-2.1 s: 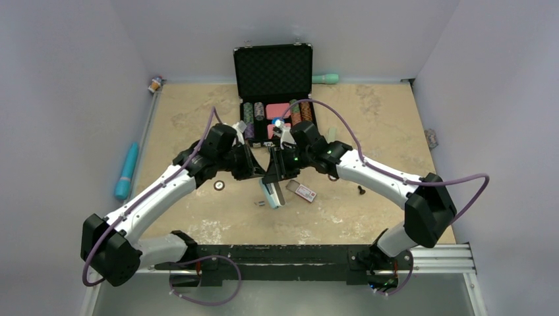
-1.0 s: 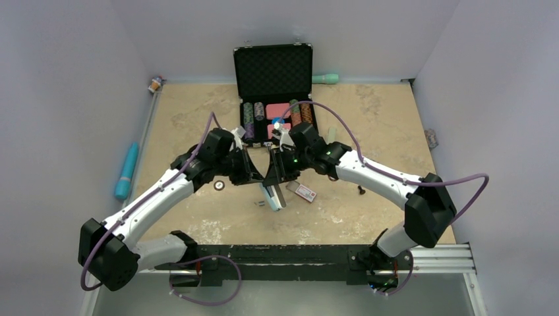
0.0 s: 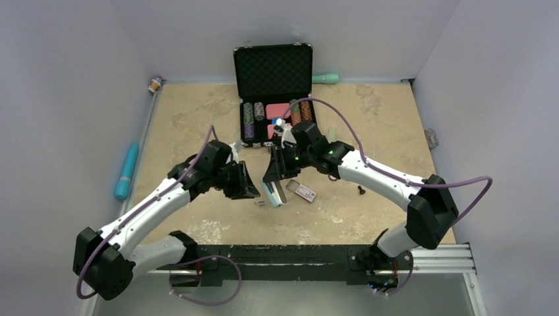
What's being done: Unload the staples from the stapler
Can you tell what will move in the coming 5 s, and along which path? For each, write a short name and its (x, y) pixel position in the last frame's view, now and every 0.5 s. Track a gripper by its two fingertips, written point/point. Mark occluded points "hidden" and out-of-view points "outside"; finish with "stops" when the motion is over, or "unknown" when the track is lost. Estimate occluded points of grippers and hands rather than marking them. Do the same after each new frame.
light blue stapler: (274, 190) (272, 163) (271, 161) (273, 160) (268, 164) (270, 166) (273, 172) (275, 181) (273, 191) stops
robot's left gripper: (254, 196)/(259, 194) (254, 184)/(264, 186) (272, 161)/(276, 164) (276, 155)/(277, 155) (268, 157)/(268, 157) (266, 158)/(267, 157) (254, 171)/(261, 167) (246, 174)/(255, 169) (253, 175)/(255, 174) (261, 174)/(261, 174) (255, 190)/(255, 190)
robot's right gripper: (265, 179)/(270, 178) (266, 149)/(269, 149) (263, 144)/(265, 144) (262, 144)/(264, 144) (267, 144)/(269, 144) (269, 144)/(271, 145) (272, 152)/(275, 153) (275, 166)/(280, 166) (270, 177)/(275, 177) (268, 179)/(273, 179) (267, 172)/(273, 173)

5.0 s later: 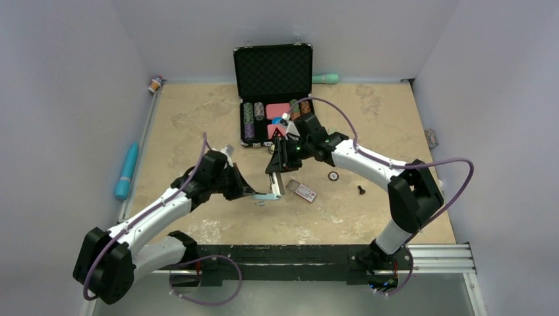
light blue stapler: (273, 188) (273, 182) (273, 176) (267, 164) (265, 157) (263, 151) (257, 156) (248, 165) (245, 174) stops
robot's left gripper: (254, 192)/(254, 192) (243, 202)/(247, 200) (231, 184)/(249, 182) (241, 164)/(255, 170) (258, 153)/(267, 159) (267, 153)/(268, 154) (259, 159)/(263, 160) (243, 168)/(250, 166) (243, 178)/(249, 173) (237, 180)/(243, 175) (231, 179)/(250, 163)
robot's right gripper: (267, 172)/(273, 172) (267, 171)/(273, 172) (266, 164)/(271, 164) (262, 150)/(265, 150) (259, 138)/(260, 138) (257, 135)/(258, 135) (261, 124)/(272, 126) (289, 142)/(311, 144) (303, 155)/(325, 157) (306, 157)/(328, 159) (302, 157)/(323, 158)

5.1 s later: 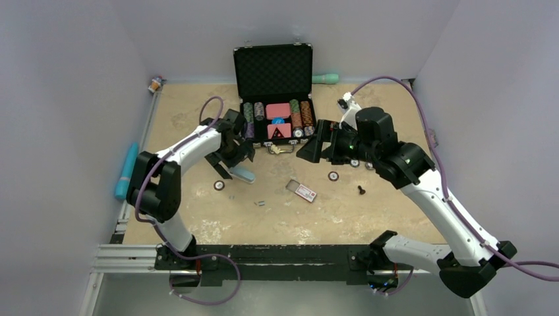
robot's left gripper: (231, 177)/(250, 161) (216, 163)/(239, 148) (173, 184)/(200, 171) (170, 198)/(197, 188) (165, 198)/(193, 187) stops
robot's right gripper: (298, 153)/(319, 154) (295, 150)/(315, 151) (289, 165)/(310, 162) (266, 192)/(286, 178) (258, 219)/(270, 198) (263, 216)/(273, 198) (261, 205)/(270, 191) (261, 196)/(268, 185) (260, 196)/(270, 185) (262, 200)/(270, 192) (262, 200)/(268, 194)

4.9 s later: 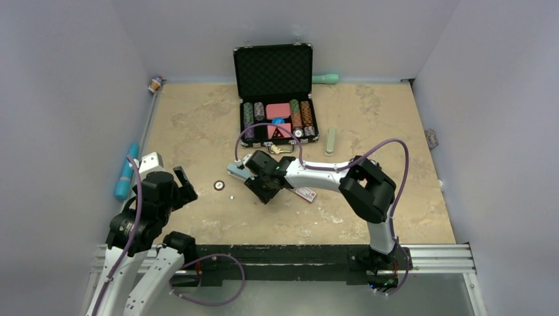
robot's right gripper: (262, 200)/(268, 193) (262, 200)/(267, 195) (259, 199)/(264, 194) (259, 198)/(263, 194) (261, 197)/(263, 195) (253, 186)/(255, 184) (279, 165)/(281, 164) (291, 177)/(293, 177) (292, 180)/(294, 181) (293, 184)/(295, 185) (294, 185)/(296, 186)

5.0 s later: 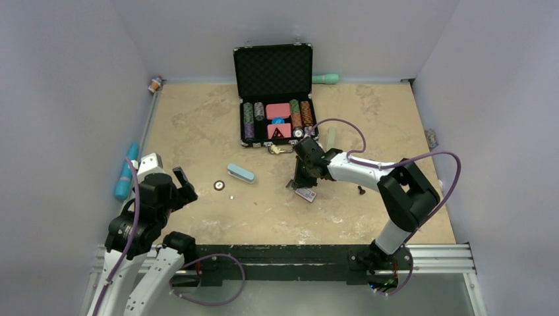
robot's right gripper: (293, 185)/(296, 186) (292, 185)/(298, 187) (289, 177)/(296, 178) (265, 172)/(275, 169) (244, 176)/(251, 170) (236, 182)/(245, 180) (227, 187)/(236, 187) (230, 198)/(237, 198) stops

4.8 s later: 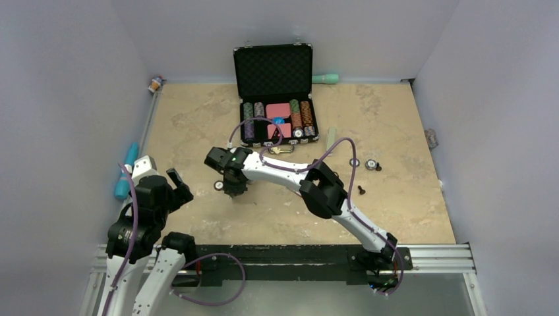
robot's right gripper: (232, 195)/(235, 195) (232, 198)/(234, 198) (233, 198)/(235, 198) (234, 197)/(234, 197) (241, 193)/(241, 193) (247, 185)/(247, 185) (241, 194)/(247, 191) stops

